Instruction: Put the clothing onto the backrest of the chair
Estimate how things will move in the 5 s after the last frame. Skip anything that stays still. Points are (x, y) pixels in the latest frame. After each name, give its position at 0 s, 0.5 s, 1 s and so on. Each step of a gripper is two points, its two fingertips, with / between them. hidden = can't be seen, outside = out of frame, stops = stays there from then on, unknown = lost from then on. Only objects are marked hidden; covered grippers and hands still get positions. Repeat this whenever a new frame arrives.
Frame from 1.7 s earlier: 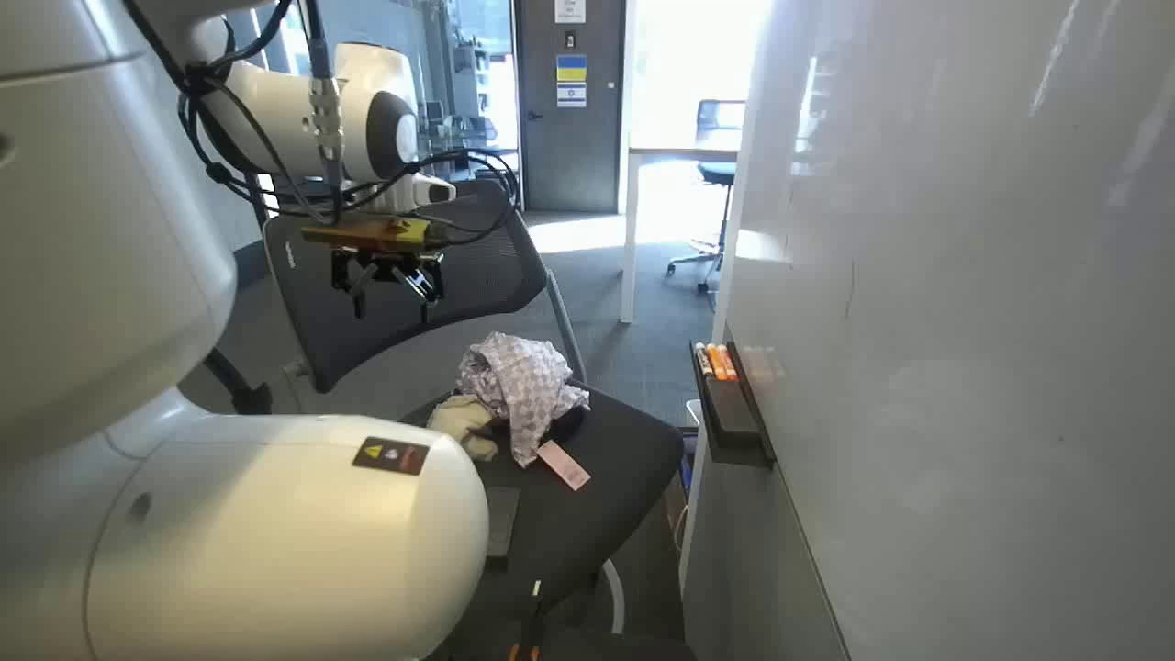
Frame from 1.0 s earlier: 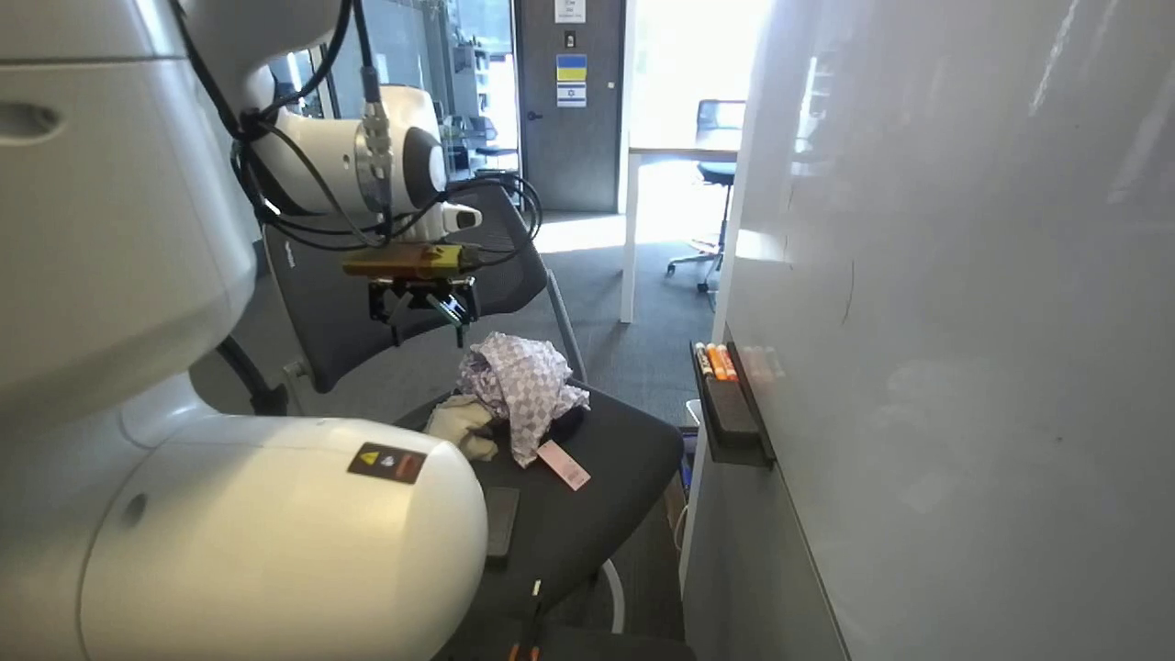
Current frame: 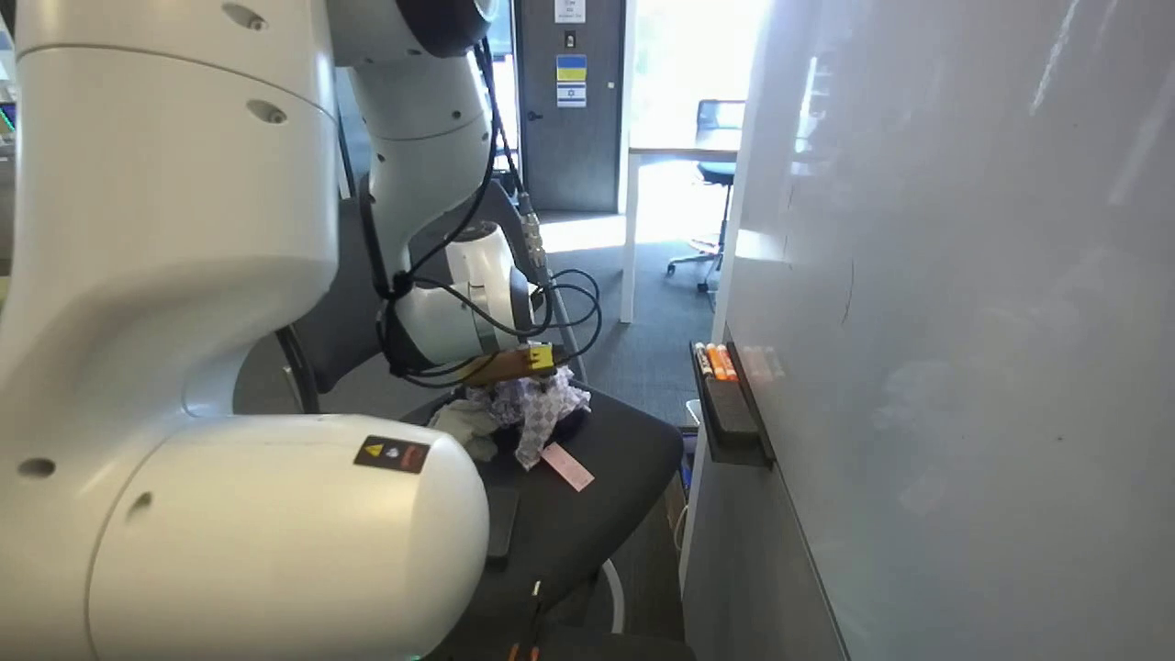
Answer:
purple checkered garment: (525, 400) (516, 366) (506, 331) (497, 294) (486, 225) (464, 187) (426, 164) (359, 160) (330, 176) (325, 191) (352, 247)
dark navy garment: (536, 426) (530, 403) (525, 380) (520, 354) (518, 299) (494, 264) (466, 241) (427, 220) (410, 218) (406, 223) (398, 219)
cream cloth: (463, 430) (466, 425) (470, 420) (473, 412) (472, 398) (472, 412) stops
gripper: (539, 389)/(493, 398) (528, 400)/(506, 403) (530, 356)/(525, 357) (511, 261)/(507, 263) (494, 189)/(490, 191) (457, 148)/(452, 149) (409, 136)/(405, 136) (332, 122)/(327, 120) (318, 170)/(296, 166) (327, 187)/(284, 180) (379, 118)/(336, 109)

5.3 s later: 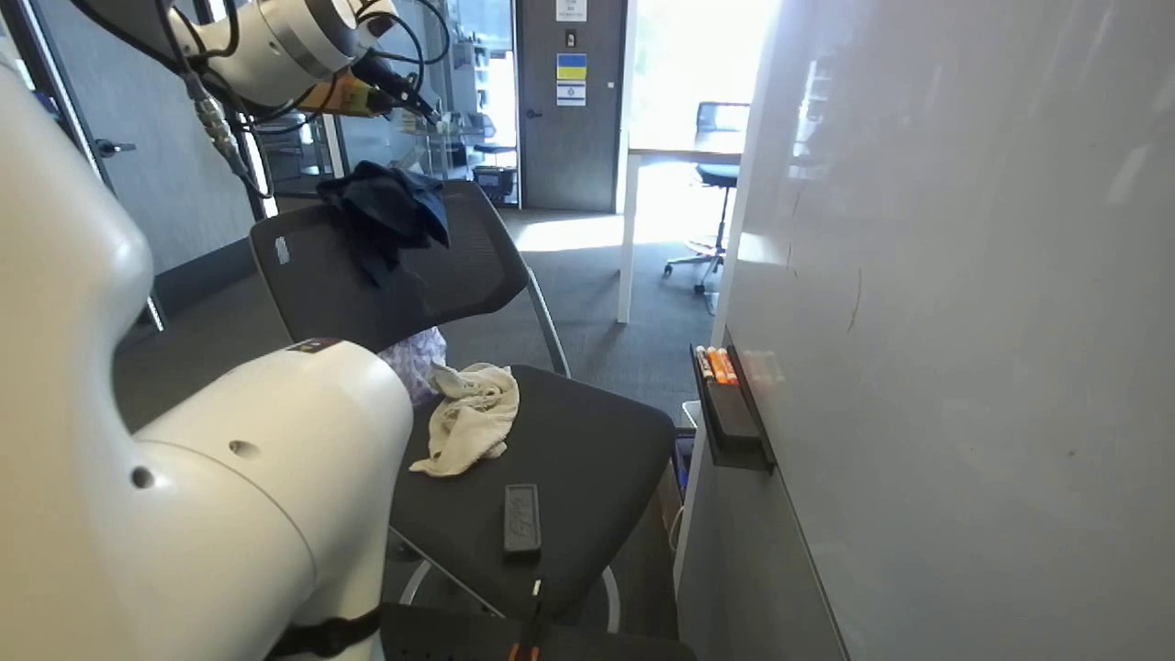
gripper: (433, 120)/(392, 117) (479, 139)/(445, 146) (498, 147)/(474, 164) (571, 173)/(536, 188) (586, 308)/(540, 309) (522, 383)/(468, 382) (481, 412)/(421, 407) (465, 417)/(404, 416) (467, 427)/(407, 431) (481, 418)/(424, 421) (478, 430)/(424, 433)

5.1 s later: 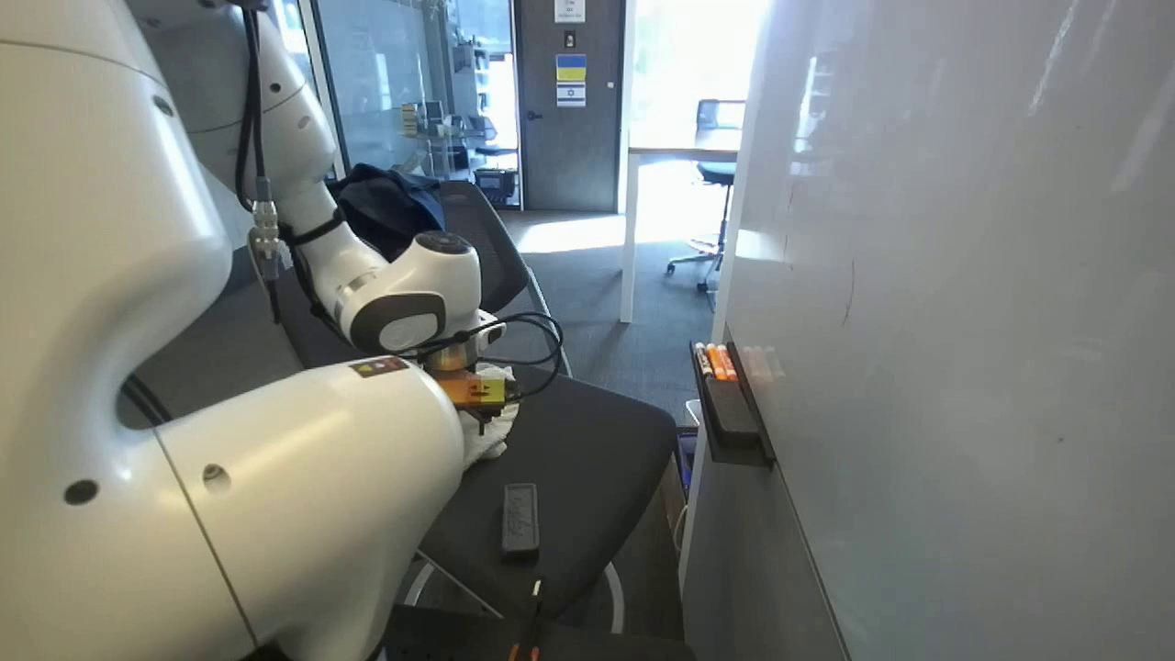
cream cloth: (470, 417) (470, 420) (470, 421) (472, 420) (470, 393) (459, 334) (448, 275) (421, 236) (373, 217) (358, 229) (362, 239)
gripper: (478, 432)/(424, 435) (494, 433)/(447, 448) (494, 440)/(470, 449) (502, 443)/(495, 446) (499, 405)/(492, 407) (485, 294)/(478, 296) (474, 217)/(468, 220) (413, 163)/(405, 165) (342, 153)/(334, 153) (305, 192)/(291, 193) (342, 218)/(294, 218)

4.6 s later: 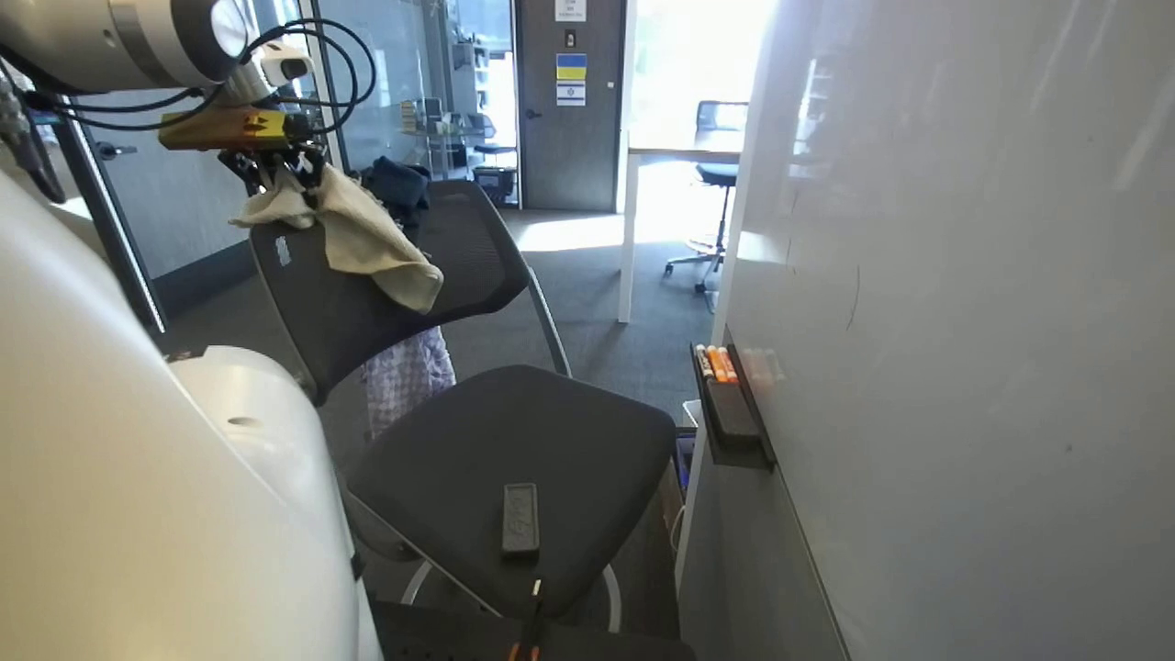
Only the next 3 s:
purple checkered garment: (402, 347) (402, 347) (402, 347) (402, 347) (402, 347) (399, 355) (416, 534)
cream cloth: (356, 233) (363, 240) (357, 233) (351, 226) (351, 229) (349, 260) (386, 369)
gripper: (311, 202)/(290, 203) (347, 217)/(294, 216) (317, 187)/(256, 176) (310, 166)/(248, 146) (280, 190)/(215, 163) (262, 235)/(195, 210) (270, 173)/(202, 146)

